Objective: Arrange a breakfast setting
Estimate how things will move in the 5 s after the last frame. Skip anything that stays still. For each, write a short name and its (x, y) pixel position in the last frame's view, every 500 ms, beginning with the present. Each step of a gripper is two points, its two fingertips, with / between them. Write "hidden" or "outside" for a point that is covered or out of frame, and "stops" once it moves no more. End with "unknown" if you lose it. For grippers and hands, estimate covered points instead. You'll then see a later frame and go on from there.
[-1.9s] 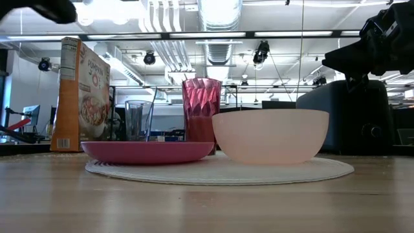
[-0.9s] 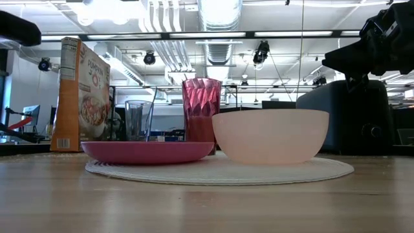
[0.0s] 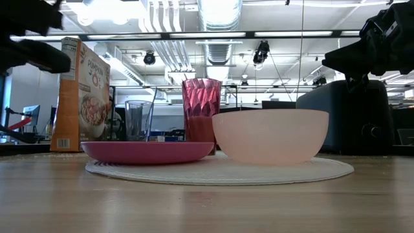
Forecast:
white plastic bin: hidden (50, 66) (146, 48) (217, 35) (267, 54) (301, 84) (307, 114) (307, 139) (307, 142) stops
robot's left gripper: outside (28, 95)/(28, 95) (142, 47)/(142, 47) (198, 44)/(198, 44) (232, 79)/(232, 79) (246, 84)/(246, 84) (244, 86)/(244, 86) (240, 107)/(241, 106) (236, 96)/(240, 92) (225, 39)/(228, 30) (163, 7)/(160, 2)

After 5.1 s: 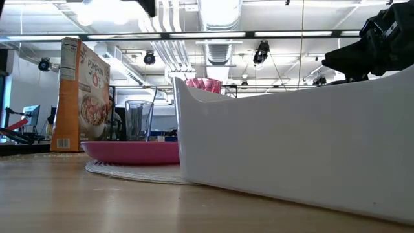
white plastic bin: (307, 142) (307, 142) (307, 142) (307, 142) (307, 142) (307, 142) (307, 142) (307, 142) (307, 142) (320, 138) (352, 127)
robot's left gripper: (150, 16)/(146, 12) (99, 62)/(95, 57) (108, 56)/(98, 49) (105, 62)/(93, 54) (102, 64)/(91, 57) (98, 68)/(85, 61) (98, 66)/(85, 59) (94, 68)/(81, 61) stops
robot's right gripper: (326, 59)/(325, 62) (326, 55)/(324, 59) (326, 47)/(324, 52) (323, 42)/(321, 48) (307, 45)/(307, 50) (301, 37)/(302, 44) (319, 31)/(321, 37) (331, 35)/(332, 47) (338, 77)/(340, 87) (355, 90)/(355, 95) outside

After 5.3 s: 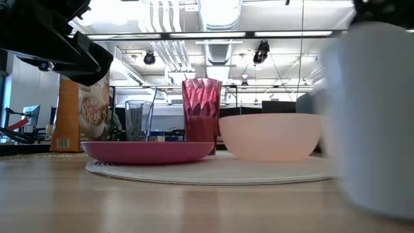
white plastic bin: (371, 120) (402, 116) (402, 116) (402, 116) (402, 116) (402, 116) (402, 116) (402, 116) (405, 105) hidden hidden
robot's left gripper: (93, 68)/(79, 61) (93, 68)/(79, 61) (95, 68)/(81, 61) (98, 60)/(84, 52) (101, 60)/(88, 53) (102, 59)/(89, 52) (102, 60)/(89, 52) (106, 71)/(93, 64) (106, 69)/(93, 62) (108, 62)/(95, 54) (108, 61)/(96, 53)
robot's right gripper: outside outside outside outside (384, 73)/(364, 76) (375, 71)/(356, 74) (376, 64)/(355, 69) (390, 69)/(363, 72) (389, 97)/(369, 98) outside outside

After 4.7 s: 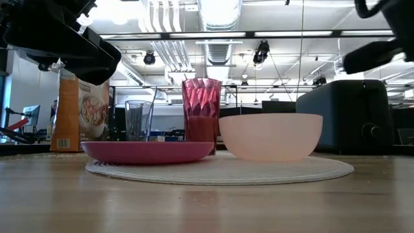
robot's left gripper: (108, 62)/(95, 54) (108, 61)/(96, 53) (109, 58)/(96, 50) (110, 58)/(97, 50) (111, 54)/(99, 45) (115, 46)/(102, 37) (116, 45)/(103, 36) (129, 45)/(120, 38) (142, 29)/(134, 22) (134, 35)/(124, 28) (121, 21)/(109, 12)

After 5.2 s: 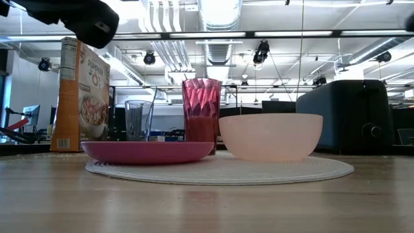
robot's left gripper: (105, 13)/(91, 3) (103, 37)/(95, 33) (113, 48)/(108, 46) (114, 46)/(110, 44) (122, 39)/(118, 36) (128, 29)/(126, 26) (135, 26)/(136, 22) (122, 62)/(124, 61) (132, 75)/(129, 76) (143, 95)/(141, 96) (141, 97)/(141, 98)
robot's right gripper: outside outside/(340, 2) (340, 32)/(341, 36) (342, 60)/(344, 65) (341, 78)/(342, 83) (343, 63)/(340, 68) (339, 58)/(337, 62) stops

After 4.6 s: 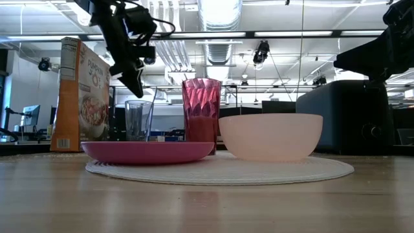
clear drinking glass: (138, 124) (138, 124) (138, 124) (140, 122) (157, 106) (168, 97) (173, 91) (176, 100) (179, 109) (182, 117) (182, 120)
metal spoon: (149, 116) (149, 116) (149, 116) (147, 113) (158, 95) (168, 86) (173, 81) (179, 90) (184, 99) (189, 107) (189, 110)
robot's left gripper: (142, 96)/(141, 97) (142, 97)/(142, 98) (143, 107)/(143, 109) (141, 115)/(141, 115) (156, 95)/(156, 95) (166, 85)/(166, 85) (171, 80)/(171, 80) (176, 84)/(176, 84) (188, 93)/(188, 93) (186, 107)/(186, 107) (186, 113)/(186, 113)

